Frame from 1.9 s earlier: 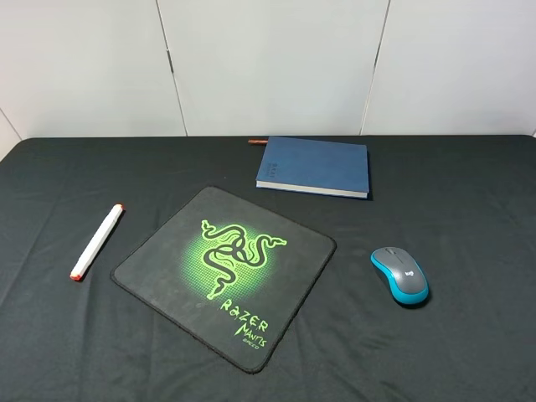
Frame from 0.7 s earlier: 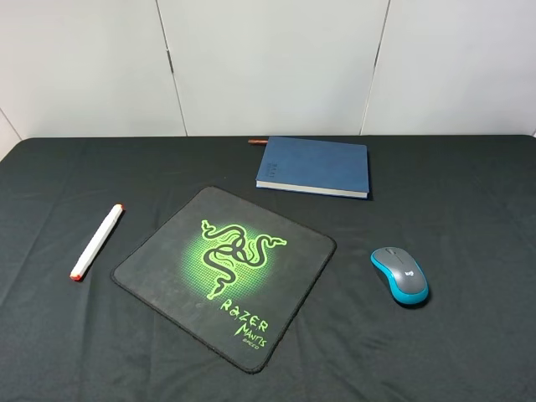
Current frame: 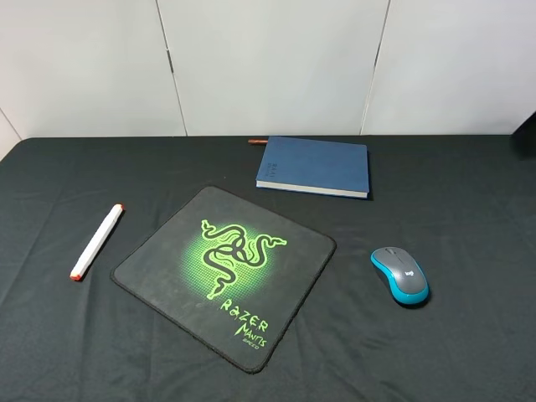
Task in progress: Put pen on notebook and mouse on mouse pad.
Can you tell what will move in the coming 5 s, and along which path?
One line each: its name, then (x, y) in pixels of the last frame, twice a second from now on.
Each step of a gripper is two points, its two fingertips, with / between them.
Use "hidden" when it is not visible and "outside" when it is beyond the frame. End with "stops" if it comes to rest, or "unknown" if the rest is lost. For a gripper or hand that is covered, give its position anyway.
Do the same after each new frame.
gray and teal computer mouse: (400, 275) (400, 275) (400, 275) (400, 275) (400, 275) (400, 275) (397, 276) (397, 272) (399, 249) (363, 229) (286, 233)
right gripper: (519, 157)/(534, 138) (444, 205)/(507, 184) (401, 228)/(467, 208) (386, 261)/(446, 243) (375, 285)/(432, 266) (370, 292)/(426, 274) (380, 293)/(416, 278) (383, 287)/(414, 273) (379, 258)/(414, 245) (341, 240)/(381, 228) (265, 245)/(304, 232)

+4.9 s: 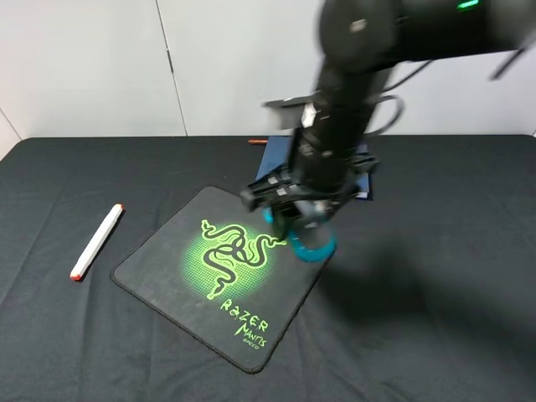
gray and teal computer mouse: (301, 229) (239, 248) (233, 255) stops
right gripper: (280, 240)/(319, 228) (218, 260)/(256, 246) (212, 267)/(250, 252) (203, 268)/(256, 250) (212, 246)/(272, 217) (239, 222)/(310, 184) (307, 242)/(401, 199) (404, 295)/(531, 249) (471, 316)/(534, 268) outside outside

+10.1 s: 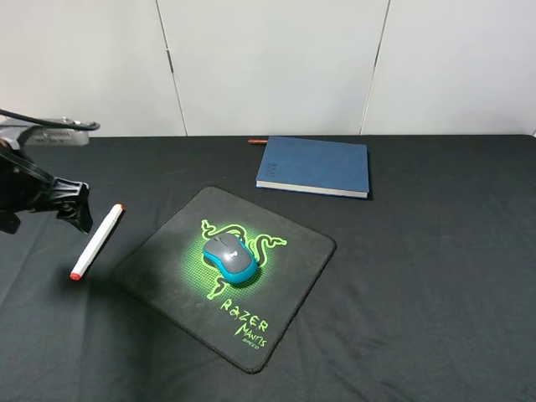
white pen with orange ends: (97, 242) (97, 242) (97, 242) (97, 242) (95, 241) (93, 240) (90, 240) (88, 239) (75, 217) (64, 187) (136, 142)
left gripper: (14, 234)/(88, 233) (41, 240)/(106, 239) (51, 250)/(113, 248) (59, 251)/(110, 249) (71, 249)/(103, 246) (78, 247)/(99, 244) (81, 243)/(95, 242) (81, 241)/(94, 240) (67, 218)/(82, 217) (56, 190)/(72, 190) (129, 141)/(143, 143)

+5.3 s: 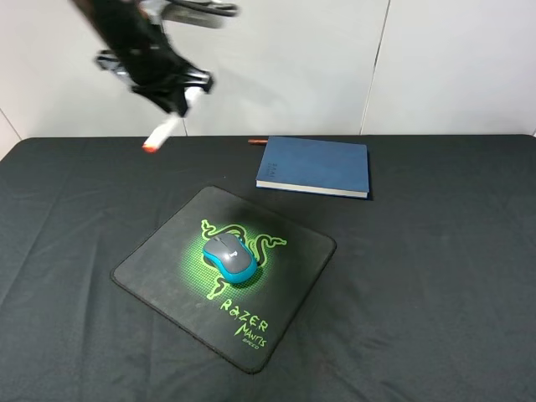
white pen with orange ends: (176, 116) (260, 131) (280, 146) (293, 153) (302, 155) (304, 156) (306, 162) stops
left gripper: (170, 114)/(183, 116) (256, 128)/(265, 133) (279, 145)/(287, 151) (292, 153)/(299, 160) (299, 156)/(306, 163) (299, 155)/(310, 166) (298, 155)/(314, 174) (296, 143)/(314, 164) (291, 117)/(312, 142) (261, 82)/(298, 116) (224, 59)/(278, 95)

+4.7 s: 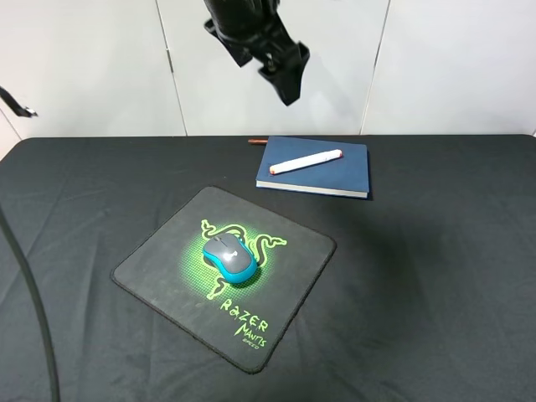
left gripper: (242, 66)/(288, 106) (214, 55)/(272, 89) (84, 33)/(184, 99) outside outside outside outside outside outside outside outside

